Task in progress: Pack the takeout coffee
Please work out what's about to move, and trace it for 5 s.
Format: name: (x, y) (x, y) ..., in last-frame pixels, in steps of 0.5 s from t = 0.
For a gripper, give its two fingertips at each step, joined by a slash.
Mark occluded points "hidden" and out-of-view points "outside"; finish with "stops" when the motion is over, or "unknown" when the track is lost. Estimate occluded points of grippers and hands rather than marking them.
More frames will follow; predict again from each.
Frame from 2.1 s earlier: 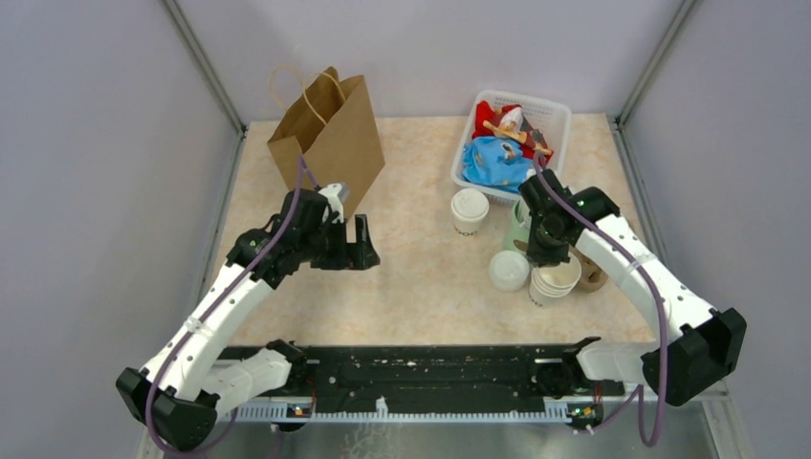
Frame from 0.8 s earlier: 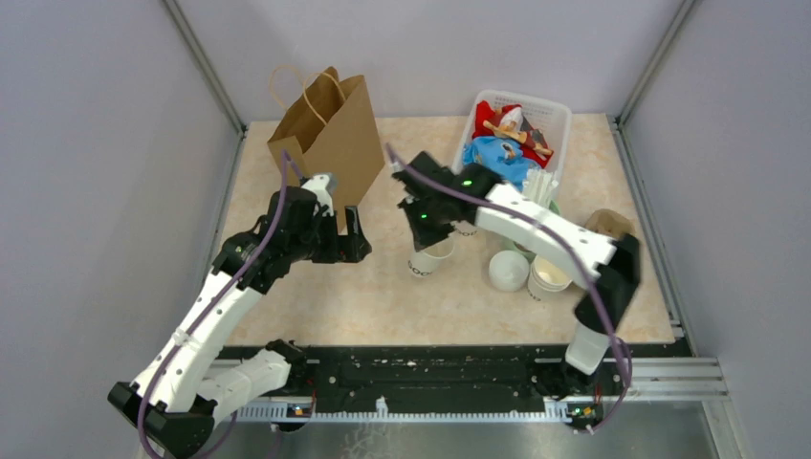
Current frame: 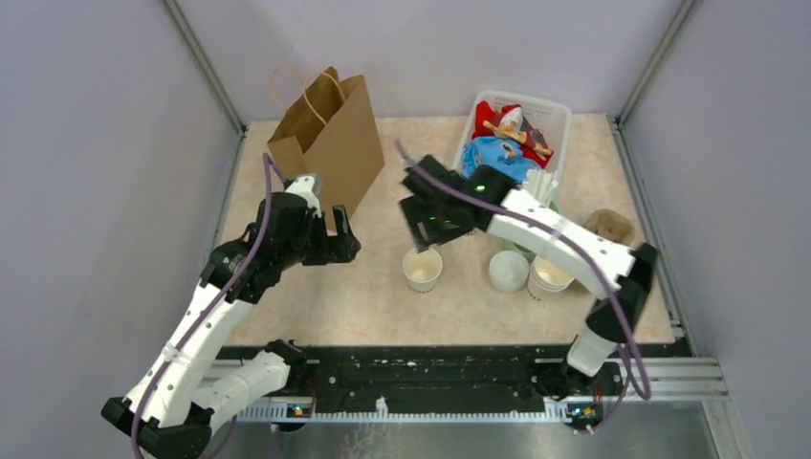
robot's left gripper: (322, 247)/(358, 245) (327, 248)/(363, 247) (332, 249)/(367, 247) (333, 249)/(368, 247) (333, 249)/(368, 247) (333, 249)/(368, 247) (335, 249)/(370, 248) stops
robot's right gripper: (424, 243)/(449, 232) (492, 261)/(504, 258) (488, 264)/(492, 263) (491, 271)/(494, 269) stops

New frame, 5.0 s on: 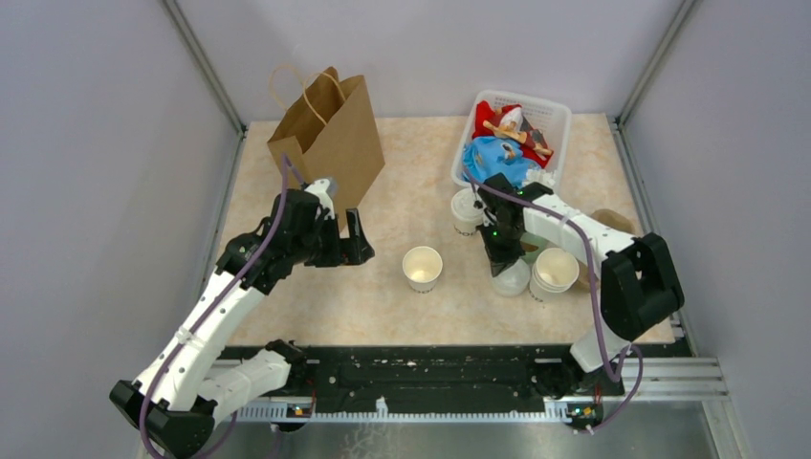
white plastic cup lid: (511, 274) (512, 272) (512, 269) (511, 268) (478, 241) (432, 199) (408, 185) (401, 196) stops
robot's left gripper: (338, 254)/(372, 252) (339, 254)/(372, 252) (339, 254)/(373, 252) (342, 253)/(375, 250) (343, 253)/(376, 250) (361, 190)/(389, 191) (370, 172)/(393, 200) (382, 175)/(400, 214) (378, 178)/(397, 222) (379, 173)/(399, 215) (385, 180)/(402, 222)
robot's right gripper: (495, 273)/(495, 273) (494, 268)/(494, 268) (497, 266)/(497, 266) (495, 266)/(495, 266) (490, 257)/(490, 257) (426, 178)/(426, 178) (418, 168)/(418, 168) (409, 183)/(409, 183) (405, 189)/(405, 189) stops

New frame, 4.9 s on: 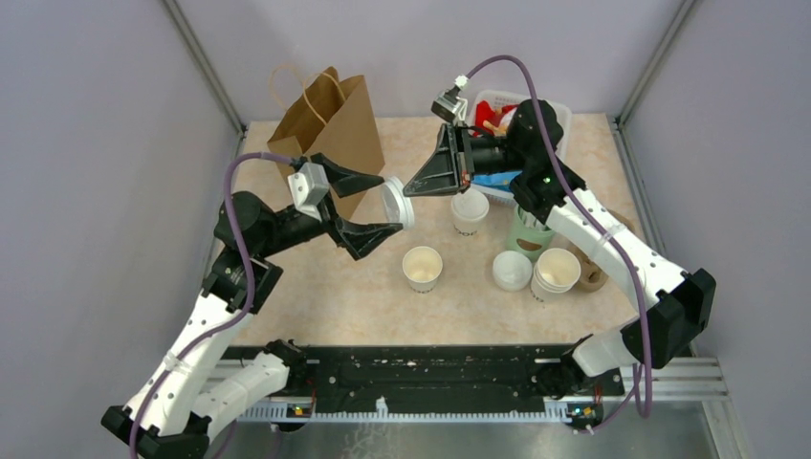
white plastic cup lid: (398, 202) (397, 198) (394, 197) (409, 212) (420, 243) (422, 258) stops
robot's left gripper: (384, 180)/(402, 222) (387, 178)/(405, 218) (385, 179)/(404, 216) (385, 195)/(410, 216) (407, 238)/(436, 256) (408, 248)/(436, 268) (408, 251)/(437, 271) (407, 253)/(436, 274) (405, 247)/(436, 266) (384, 256)/(413, 260) (395, 260)/(414, 258)
robot's right gripper: (402, 191)/(402, 191) (401, 188)/(401, 188) (401, 188)/(400, 189) (464, 162)/(477, 174) (471, 193)/(489, 201) (474, 194)/(493, 202) (476, 197)/(494, 204) (476, 201)/(495, 209) (477, 206)/(497, 212) (445, 251)/(457, 253) (437, 256)/(446, 258)

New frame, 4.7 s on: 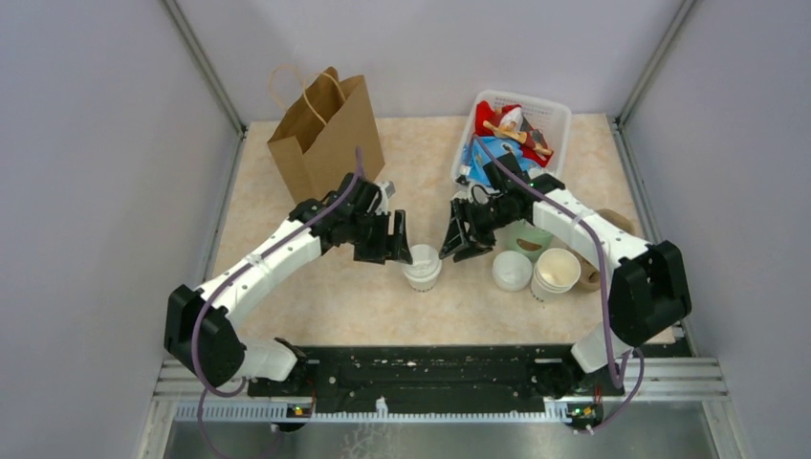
white plastic cup lid: (422, 261) (422, 261) (422, 261) (422, 261) (423, 261) (423, 261) (423, 261) (422, 261) (422, 261) (422, 252) (442, 275)

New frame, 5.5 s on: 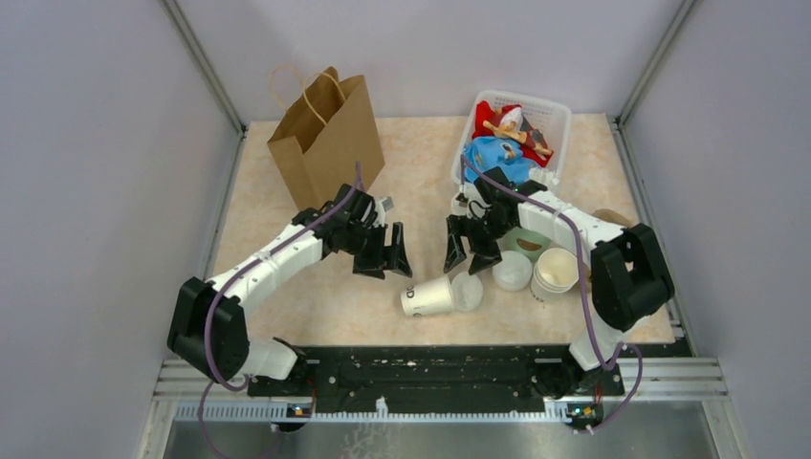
white paper coffee cup: (428, 297) (430, 308) (431, 328) (429, 346) (427, 324) (428, 287) (424, 285) stops
white plastic cup lid: (465, 292) (466, 303) (479, 309) (484, 311) (484, 311) (484, 311) (484, 311) (484, 311) (472, 267) (432, 221) (413, 212)
robot's left gripper: (386, 277)/(411, 275) (392, 299)/(414, 296) (397, 306)/(417, 304) (391, 306)/(413, 305) (370, 274)/(396, 277) (340, 246)/(370, 247) (334, 244)/(368, 244) (335, 242)/(370, 242) (339, 239)/(375, 239) (387, 190)/(414, 192) (387, 189)/(411, 189)
robot's right gripper: (446, 271)/(468, 273) (445, 278)/(469, 278) (442, 293)/(466, 293) (440, 336)/(463, 341) (417, 298)/(418, 298) (411, 297)/(427, 288) (465, 273)/(490, 266) (462, 315)/(469, 311) (468, 307)/(468, 307) (425, 202)/(425, 202) (417, 200)/(417, 200)

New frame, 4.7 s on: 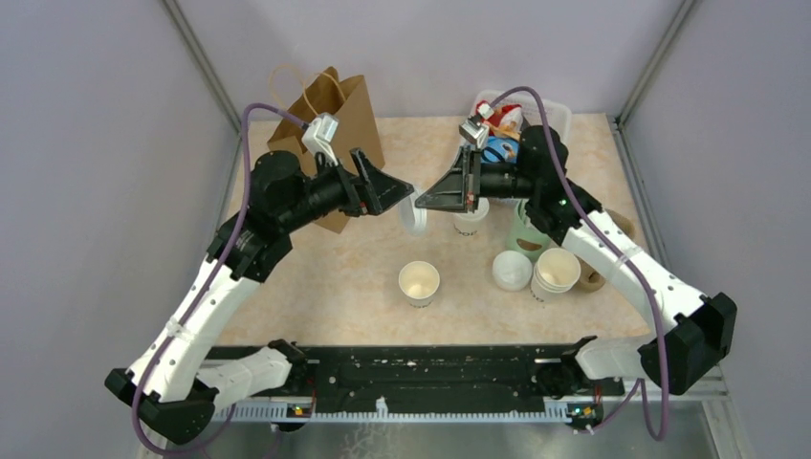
white plastic cup lid: (413, 213) (413, 211) (414, 210) (414, 209) (415, 210) (415, 210) (415, 210) (416, 209) (417, 220) (422, 266) (414, 273)
robot's left gripper: (386, 186)/(411, 185) (389, 192)/(412, 193) (403, 204)/(422, 208) (395, 204)/(419, 209) (399, 201)/(420, 205) (404, 202)/(423, 208) (401, 202)/(423, 207) (402, 202)/(423, 206) (397, 210)/(419, 213) (407, 253)/(434, 263) (403, 260)/(429, 275)
robot's right gripper: (416, 201)/(416, 201) (418, 197)/(418, 197) (419, 196)/(419, 196) (419, 196)/(419, 196) (419, 197)/(419, 197) (419, 198)/(419, 198) (419, 197)/(419, 198) (420, 197)/(420, 197) (433, 192)/(436, 204) (478, 194)/(496, 204) (479, 198)/(501, 207)

